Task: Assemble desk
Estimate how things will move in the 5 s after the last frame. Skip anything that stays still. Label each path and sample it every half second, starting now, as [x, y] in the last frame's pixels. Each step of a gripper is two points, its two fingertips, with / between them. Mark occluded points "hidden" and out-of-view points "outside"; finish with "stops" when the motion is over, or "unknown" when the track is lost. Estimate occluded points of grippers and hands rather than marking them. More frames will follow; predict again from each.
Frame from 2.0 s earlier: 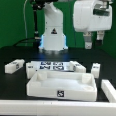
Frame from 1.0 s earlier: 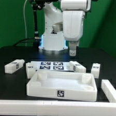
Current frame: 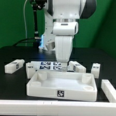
white square tabletop: [62, 85] [62, 85] [62, 86] [63, 87] [67, 89] [71, 92] [72, 93] stops
gripper: [65, 71]/[66, 66] [64, 79]/[65, 73] [64, 77]/[65, 75] [64, 77]/[65, 76] [65, 77]/[65, 77] [70, 81]/[70, 80] [72, 82]/[72, 81] [76, 79]/[76, 74] [76, 70]/[81, 66] [76, 70]/[82, 66] [75, 68]/[91, 66]

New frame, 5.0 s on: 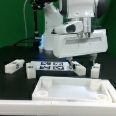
gripper: [75, 68]/[91, 66] [81, 68]/[99, 66] [81, 68]/[99, 67] [84, 68]/[102, 67] [84, 67]/[102, 66] [86, 68]/[104, 67] [86, 72]/[104, 72] [88, 74]/[104, 74] [92, 74]/[100, 74] [92, 69]/[99, 69] [91, 61]/[99, 60]

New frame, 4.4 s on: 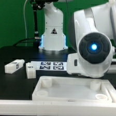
white table leg: hidden hidden hidden [100, 53] [98, 56] [98, 54] [95, 55] [96, 58] [99, 61] [104, 65] [105, 66]
gripper: [92, 72]/[99, 72] [91, 61]/[99, 60] [92, 59]/[100, 58] [94, 49]/[104, 47] [91, 45]/[101, 44] [92, 40]/[102, 39] [90, 38]/[100, 37] [92, 40]/[102, 39] [94, 40]/[104, 40] [102, 46]/[112, 46] [102, 47]/[112, 47]

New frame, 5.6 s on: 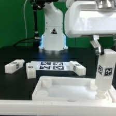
white table leg: [106, 72] [106, 74] [106, 78] [106, 80] stops
gripper: [103, 54]/[113, 53] [103, 55]/[113, 55] [103, 60]/[113, 59] [103, 62]/[113, 61] [97, 62]/outside [99, 57]/outside [99, 60]/outside [96, 61]/outside [96, 66]/outside [103, 65]/[113, 64] [102, 65]/[113, 65]

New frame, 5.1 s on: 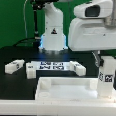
gripper: [102, 65]/[113, 65] [102, 64]/[113, 66] [105, 64]/[114, 67] [102, 63]/outside [100, 63]/outside [98, 65]/outside [99, 67]/outside [104, 67]/outside [104, 67]/[114, 65] [101, 66]/[113, 66] [99, 66]/[111, 67]

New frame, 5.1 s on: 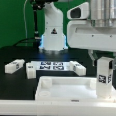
white table leg: [105, 79] [106, 79] [107, 80] [107, 80] [107, 80] [107, 80] [107, 80] [106, 80] [106, 80] [106, 80] [106, 81]
gripper: [99, 66]/[110, 68] [102, 66]/[111, 69] [101, 65]/[114, 70] [98, 66]/outside [96, 68]/outside [97, 69]/outside [103, 69]/[113, 67] [102, 69]/[113, 68] [101, 69]/[112, 69] [102, 68]/[111, 70] [104, 68]/[111, 71]

